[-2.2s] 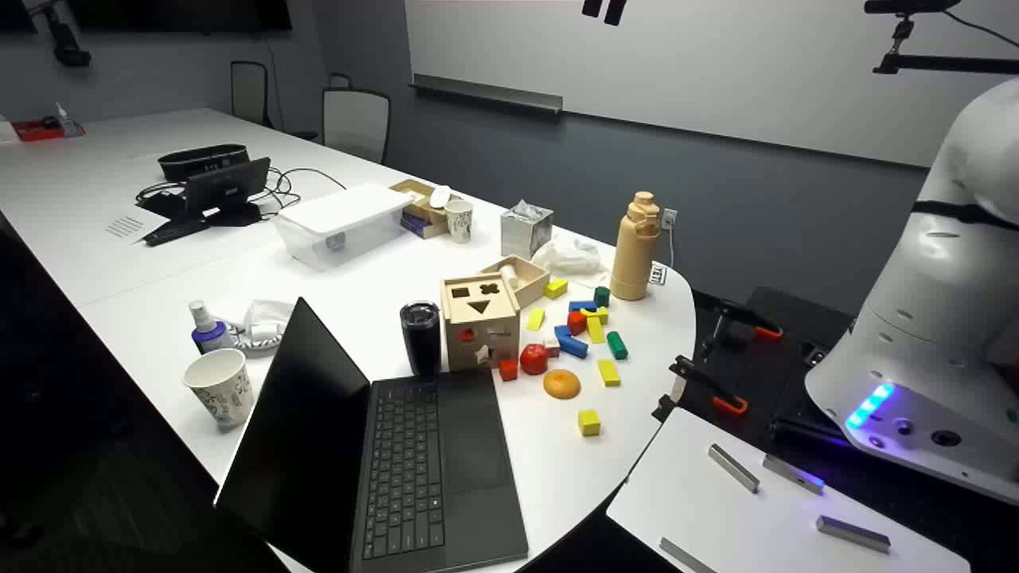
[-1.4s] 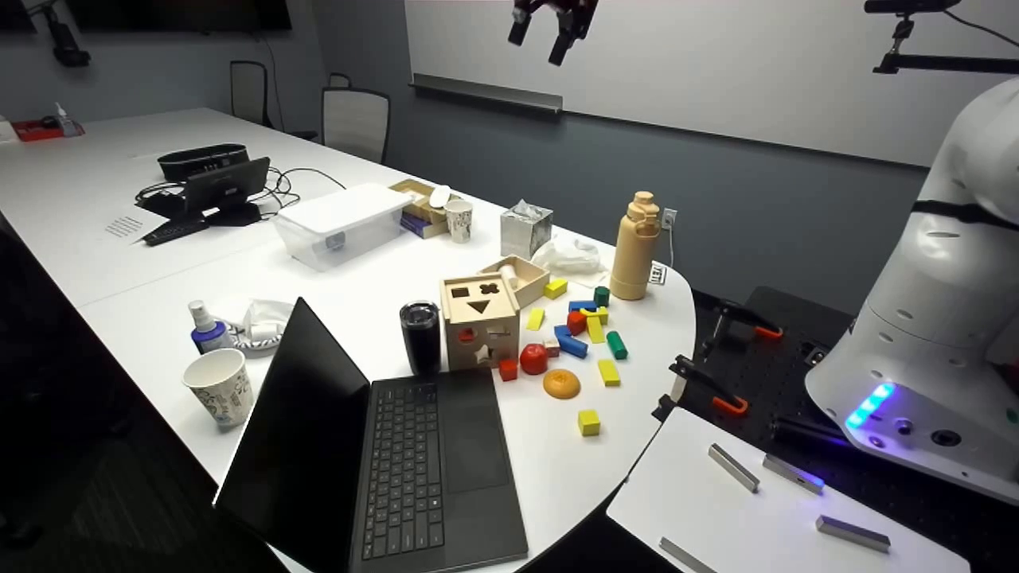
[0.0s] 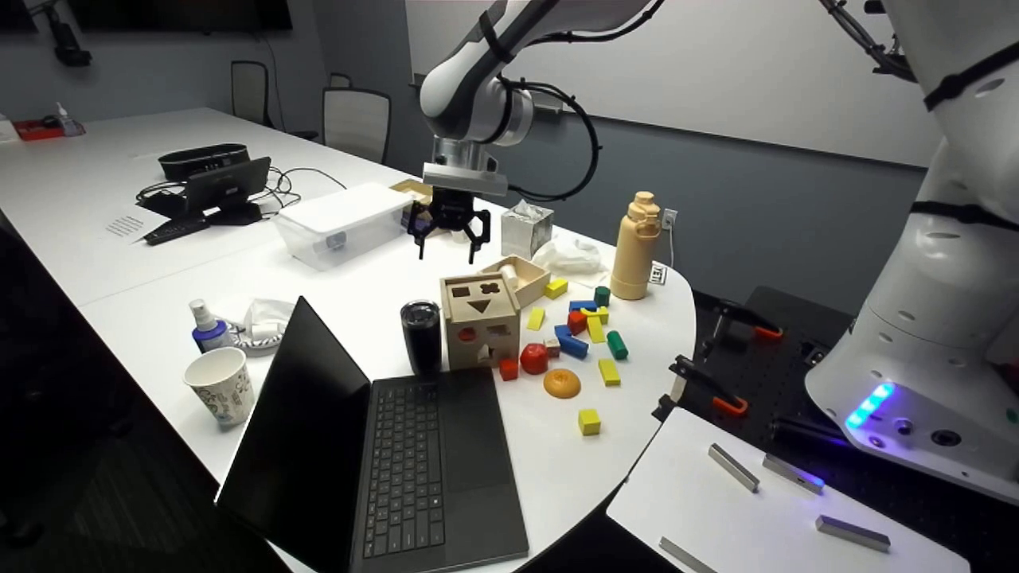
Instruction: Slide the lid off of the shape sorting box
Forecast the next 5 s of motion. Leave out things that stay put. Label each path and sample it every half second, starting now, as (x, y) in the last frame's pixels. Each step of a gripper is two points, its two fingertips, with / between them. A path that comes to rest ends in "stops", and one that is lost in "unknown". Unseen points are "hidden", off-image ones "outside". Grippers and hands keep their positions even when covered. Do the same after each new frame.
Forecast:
gripper: (468, 262)/(423, 258) (477, 283)/(431, 278) (500, 302)/(455, 299) (500, 303)/(455, 299) (502, 305)/(457, 303) (502, 310)/(457, 310) (503, 314)/(457, 316) (500, 318)/(454, 321) (496, 321)/(450, 324) (491, 326)/(443, 330) (487, 329)/(439, 332)

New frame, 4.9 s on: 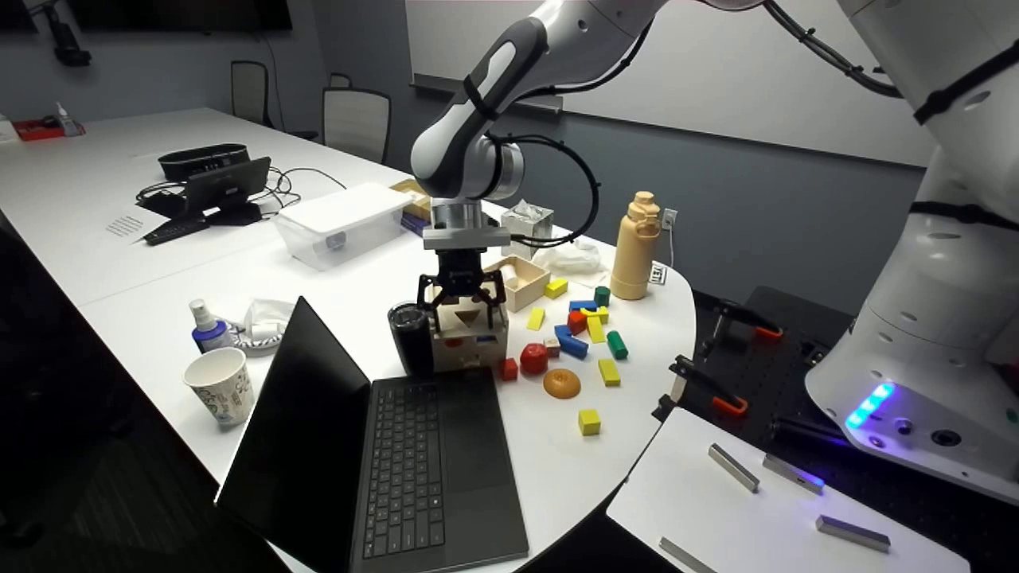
gripper: (488, 329)/(440, 332) (483, 327)/(435, 329) (477, 330)/(428, 330) (471, 322)/(422, 320) (482, 310)/(436, 309) (489, 313)/(444, 315) (490, 318)/(444, 322) (490, 320)/(444, 325) (487, 325)/(440, 329) (485, 327)/(438, 333) (482, 332)/(435, 337)

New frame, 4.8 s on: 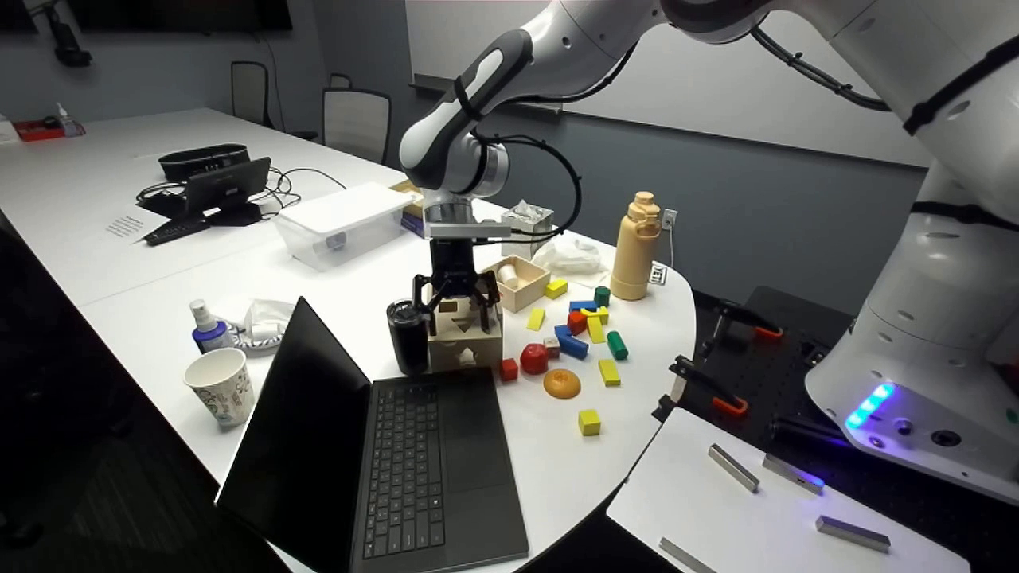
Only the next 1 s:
gripper: (483, 330)/(436, 335) (478, 333)/(431, 338) (458, 305)/(409, 305)

